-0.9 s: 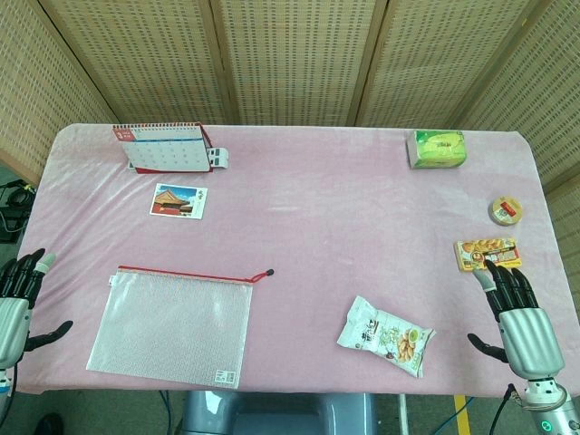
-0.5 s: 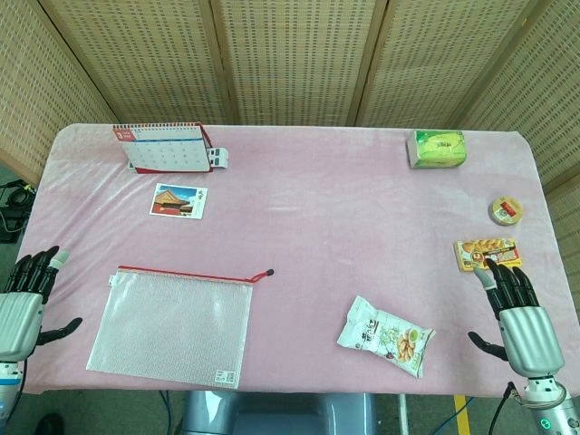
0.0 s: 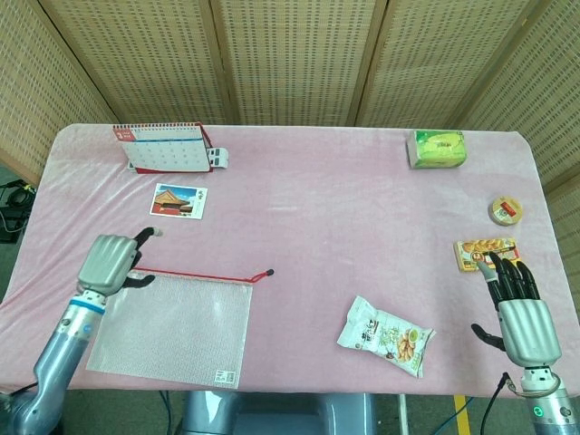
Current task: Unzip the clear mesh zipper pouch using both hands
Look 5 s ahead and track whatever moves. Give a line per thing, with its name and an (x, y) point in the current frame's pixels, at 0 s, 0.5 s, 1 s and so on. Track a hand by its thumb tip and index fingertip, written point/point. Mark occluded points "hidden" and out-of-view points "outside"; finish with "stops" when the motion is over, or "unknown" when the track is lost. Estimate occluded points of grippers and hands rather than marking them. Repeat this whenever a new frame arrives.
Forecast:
clear mesh pouch with red zipper: (174, 326) (174, 326) (174, 326) (174, 326) (174, 326) (174, 326) (178, 324) (197, 311) (215, 299) (229, 292) (236, 291)
left robot hand: (153, 277)/(160, 233) (241, 264)/(246, 253) (257, 273)/(263, 263) (262, 278)/(267, 269) (261, 280)/(266, 272) (262, 278)/(265, 274) (264, 269)/(267, 266) (266, 250)/(268, 248) (274, 239)/(277, 236) (285, 234)/(288, 231) (296, 236)/(299, 233)
right robot hand: (472, 325)/(478, 262) (480, 317)/(489, 253) (483, 315)/(493, 252) (485, 314)/(496, 251) (485, 314)/(496, 250) (485, 314)/(496, 251) (474, 314)/(481, 252) (431, 303)/(432, 247) (358, 293)/(353, 251) (318, 284)/(314, 248) (304, 272)/(305, 242)

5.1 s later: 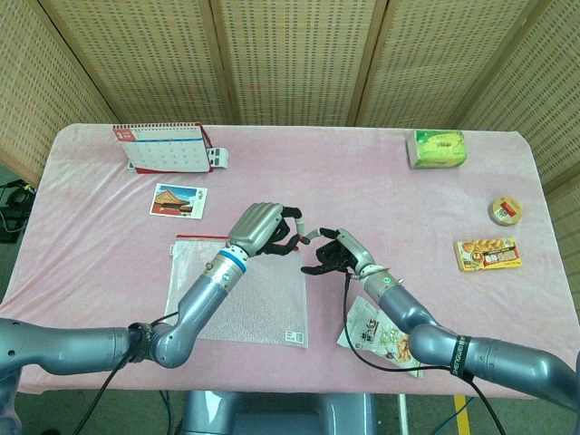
clear mesh pouch with red zipper: (237, 291) (241, 290) (244, 289) (247, 287) (258, 281) (268, 271) (277, 256) stops
left robot hand: (298, 237)/(301, 234) (301, 238)/(303, 235) (299, 237)/(301, 233) (293, 234)/(295, 230) (266, 227)/(269, 223) (237, 217)/(238, 215) (193, 210)/(192, 207) (174, 209)/(175, 198) (176, 220)/(176, 176) (137, 225)/(124, 159) (83, 289)/(61, 220)
right robot hand: (302, 269)/(304, 240) (300, 261)/(304, 243) (303, 254)/(306, 246) (305, 252)/(309, 247) (311, 242)/(314, 238) (323, 233)/(326, 229) (342, 223)/(346, 220) (349, 225)/(354, 215) (347, 240)/(359, 198) (389, 253)/(400, 190) (457, 301)/(463, 239)

